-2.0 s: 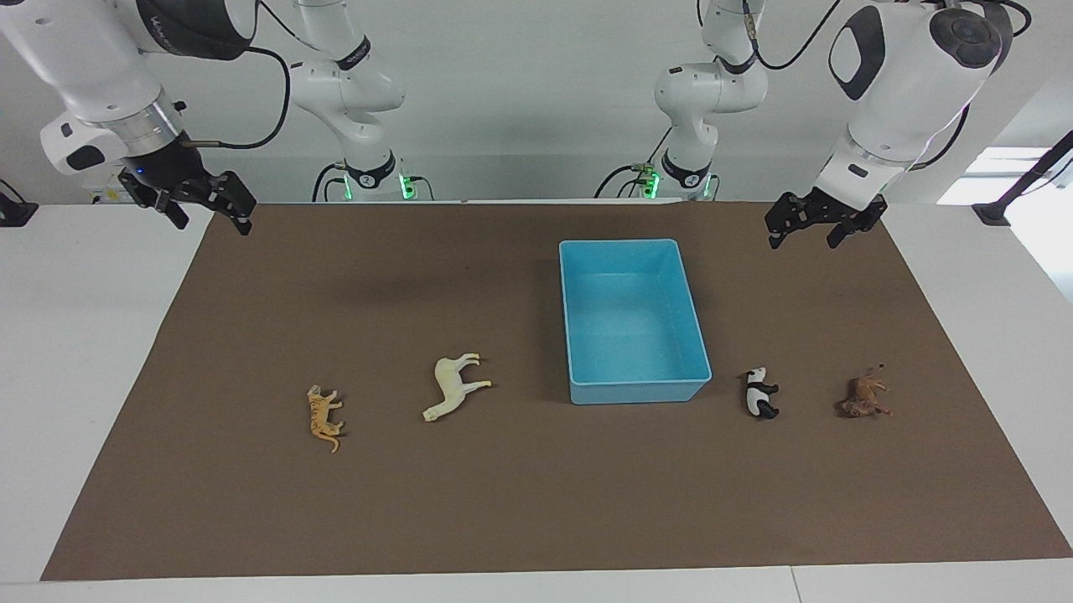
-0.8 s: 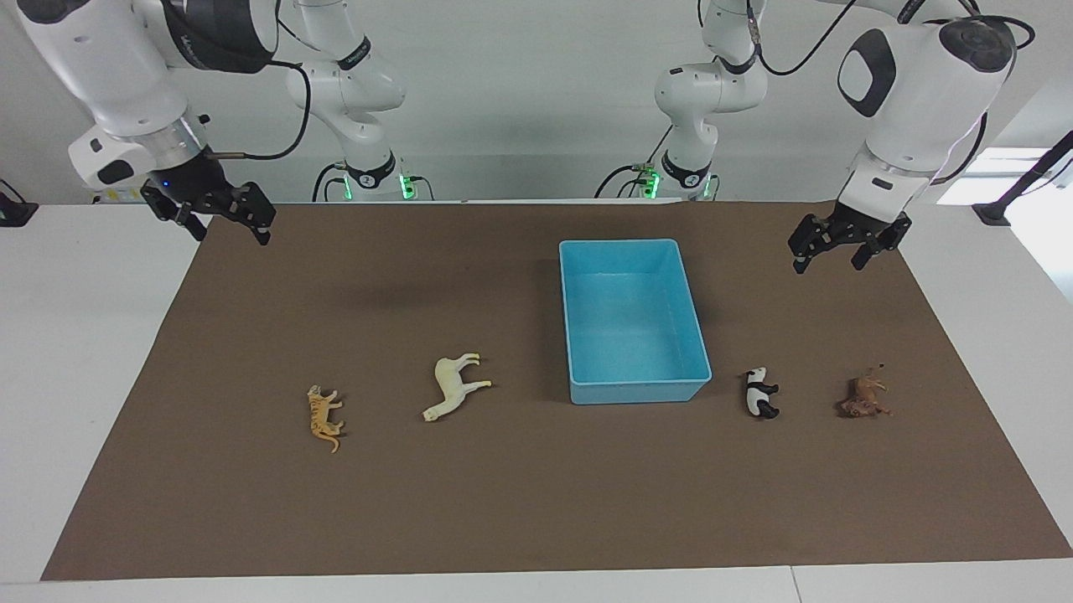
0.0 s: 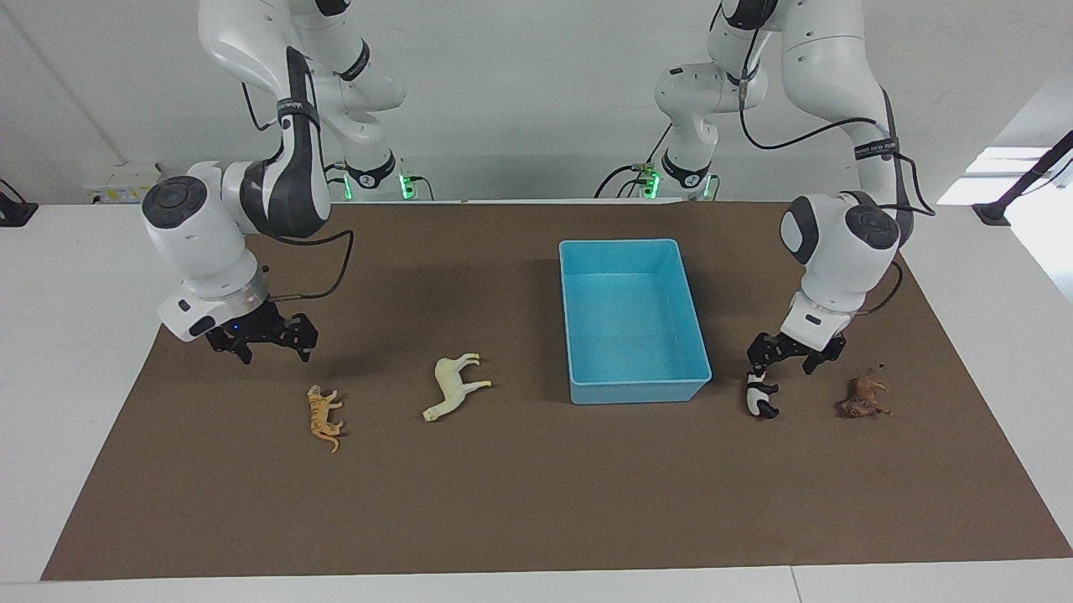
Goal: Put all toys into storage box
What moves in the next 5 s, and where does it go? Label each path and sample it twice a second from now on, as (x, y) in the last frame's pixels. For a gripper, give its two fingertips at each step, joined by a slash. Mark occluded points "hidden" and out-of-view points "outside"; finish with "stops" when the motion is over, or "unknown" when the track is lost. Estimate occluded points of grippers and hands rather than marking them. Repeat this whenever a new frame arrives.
orange toy tiger: (324, 415) (324, 415) (324, 415) (324, 415) (324, 417) (322, 422) (323, 423) (316, 417) (411, 367) (527, 320) (607, 306)
black and white toy panda: (759, 394) (759, 394) (760, 394) (761, 395) (767, 398) (788, 364) (685, 332) (642, 329) (631, 333) stops
robot's left gripper: (763, 374)/(809, 370) (748, 390)/(793, 387) (745, 396)/(790, 394) (748, 399)/(783, 397) (753, 398)/(778, 396) (769, 362)/(796, 357) (660, 331)/(685, 321) (652, 325)/(693, 306) (799, 352)/(825, 322) (851, 382)/(881, 357) (864, 402)/(879, 369)
robot's right gripper: (249, 358)/(303, 357) (275, 392)/(327, 387) (287, 410)/(339, 401) (289, 416)/(340, 406) (289, 420)/(340, 410) (304, 423)/(327, 418) (311, 423)/(328, 419) (299, 412)/(318, 408) (384, 355)/(403, 353) (547, 306)/(565, 306) (628, 288)/(644, 287)

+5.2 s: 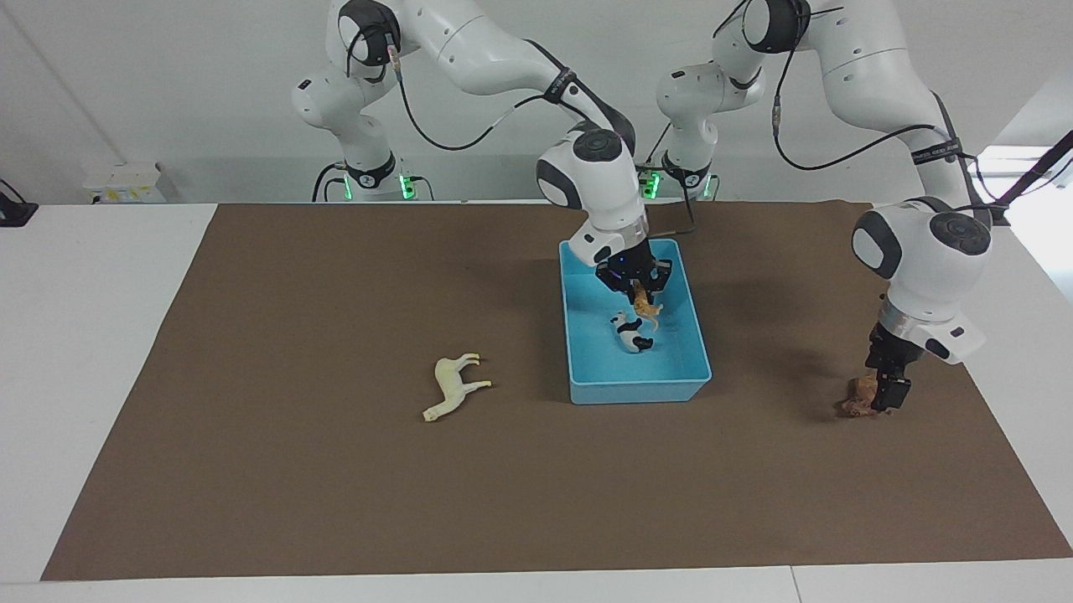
cream toy horse: (453, 384) (453, 384) (453, 384) (453, 384) (453, 384) (453, 384) (453, 385) (454, 387) (454, 385) (472, 366) (593, 290)
brown toy lion: (863, 397) (863, 397) (863, 397) (863, 396) (853, 382) (823, 345) (723, 323) (628, 307) (621, 298) stops
robot's left gripper: (879, 407)/(874, 368) (884, 416)/(852, 378) (882, 423)/(848, 386) (878, 425)/(846, 392) (867, 416)/(852, 398) (815, 360)/(805, 338) (659, 319)/(660, 299) (635, 316)/(638, 287) (689, 308)/(695, 270) (761, 283)/(795, 257) (779, 264)/(829, 254)
robot's right gripper: (635, 302)/(651, 302) (612, 286)/(657, 292) (524, 317)/(574, 326) (438, 357)/(487, 359) (425, 365)/(472, 362) (418, 370)/(465, 366) (420, 371)/(467, 364) (425, 383)/(469, 375) (435, 380)/(459, 376) (443, 351)/(470, 347) (587, 279)/(615, 273)

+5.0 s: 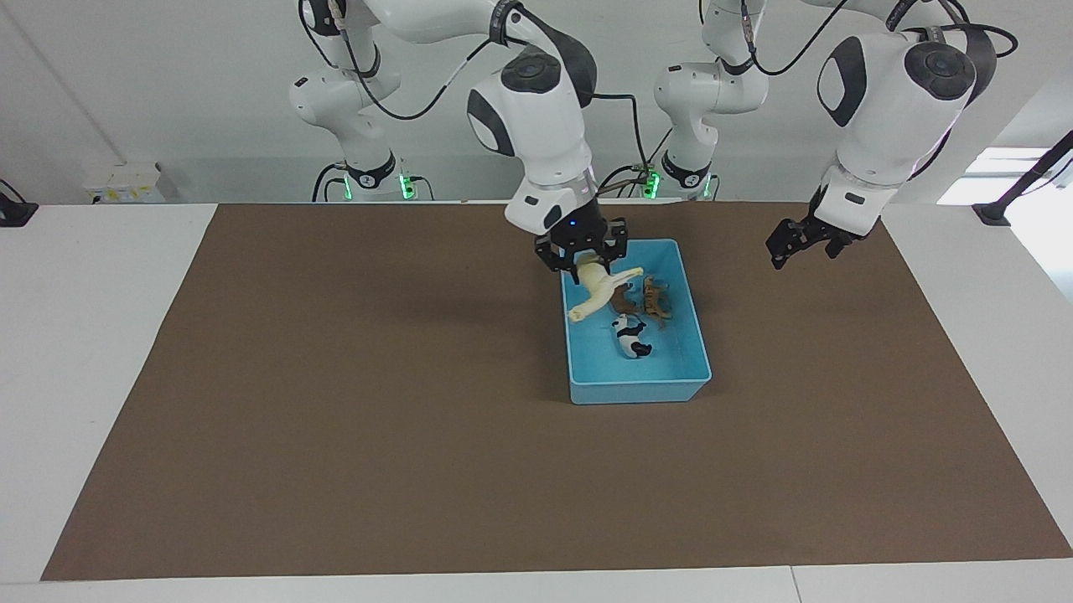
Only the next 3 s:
cream toy horse: (599, 286) (632, 285) (625, 301) stops
robot's right gripper: (592, 279)/(619, 273) (612, 282)/(638, 278) (572, 281)/(621, 281) (415, 296)/(470, 288) (254, 297)/(314, 288) (222, 240)/(282, 235) (202, 221)/(266, 221)

